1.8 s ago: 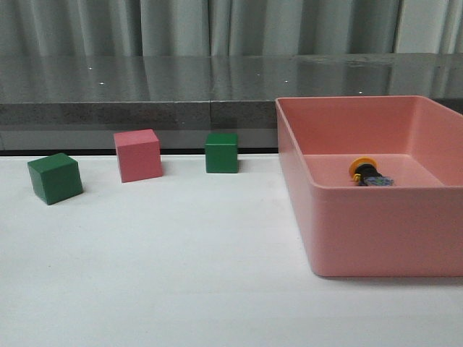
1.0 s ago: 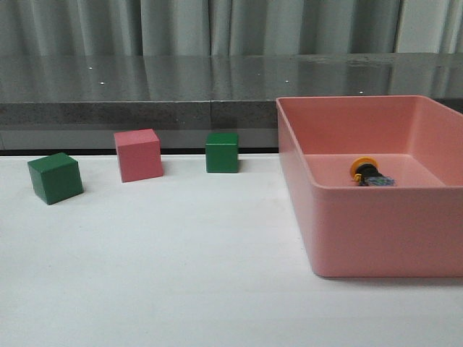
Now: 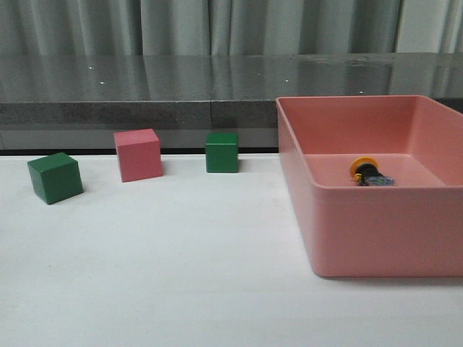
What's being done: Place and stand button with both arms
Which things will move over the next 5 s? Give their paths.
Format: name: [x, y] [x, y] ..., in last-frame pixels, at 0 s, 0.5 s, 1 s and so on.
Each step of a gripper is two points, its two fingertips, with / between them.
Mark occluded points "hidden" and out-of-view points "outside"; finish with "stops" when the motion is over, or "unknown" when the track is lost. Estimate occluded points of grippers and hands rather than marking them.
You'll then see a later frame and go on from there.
yellow-capped push button: [371, 176] [371, 176] [373, 176] [343, 119] [246, 80] [166, 175] [155, 217] [156, 223] stops
robot's right gripper: outside [387, 104]/[432, 105] [383, 160]/[412, 159] [394, 81]/[421, 80] [260, 36]/[277, 21] [184, 170]/[194, 149] [181, 194]/[191, 171] [178, 148]/[195, 117] outside outside outside

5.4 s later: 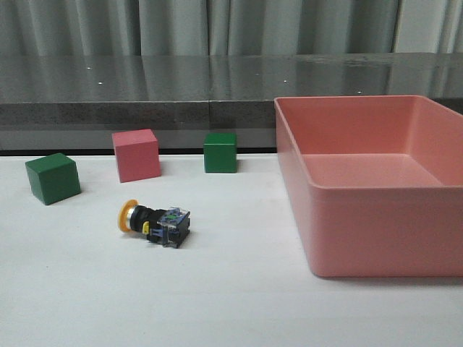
yellow-capped push button: [156, 223] [156, 223] [156, 223] [156, 223] [156, 223] [156, 223] [156, 223] [159, 224] [138, 190] [121, 157] [141, 167]
robot's left gripper: outside outside outside/[29, 28] [103, 97]/[109, 92] [130, 137]/[126, 144] [129, 183]/[118, 201] [134, 218]/[119, 240] [137, 222]/[129, 234] [104, 203]/[94, 213] [97, 141]/[86, 152] [118, 132]/[112, 148]

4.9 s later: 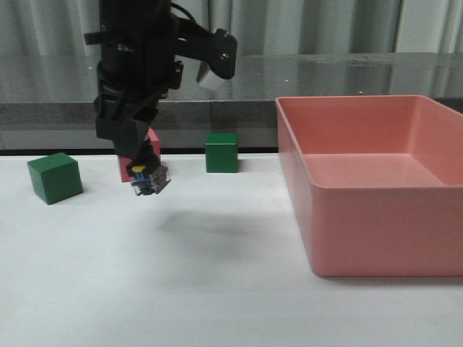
yellow-capped push button: [144, 162] [132, 189] [128, 196] [125, 199] [122, 200] stops
robot's left gripper: [122, 130]/[115, 146] [113, 157]/[107, 173] [109, 164]/[103, 180] [105, 170]/[97, 186] [105, 167]/[97, 188] [109, 141]/[100, 169] [75, 29]/[75, 33] outside outside stops

